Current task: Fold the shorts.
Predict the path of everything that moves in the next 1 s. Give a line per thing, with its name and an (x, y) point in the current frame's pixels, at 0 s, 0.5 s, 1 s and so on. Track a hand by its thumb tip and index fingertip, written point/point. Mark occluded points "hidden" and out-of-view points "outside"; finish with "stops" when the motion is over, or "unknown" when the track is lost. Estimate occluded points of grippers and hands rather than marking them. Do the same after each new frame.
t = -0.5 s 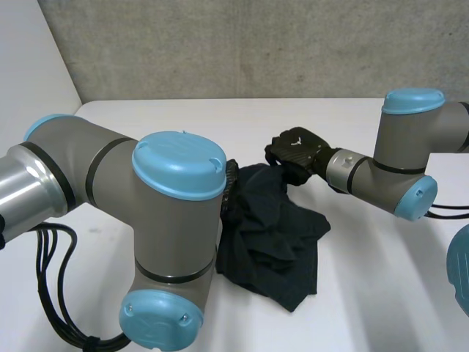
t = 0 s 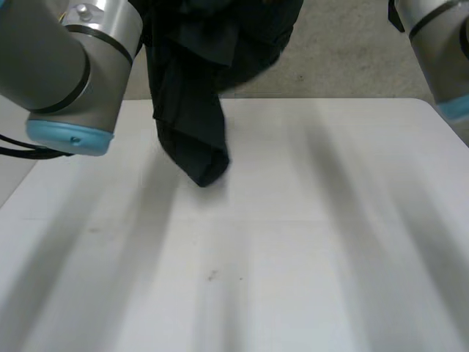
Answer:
black shorts: (207, 55) (202, 194) (192, 216)
left robot hand: outside (184, 194)/(196, 168) (133, 234)/(135, 151)
right robot hand: outside (269, 222)/(260, 205) (295, 237)/(276, 178)

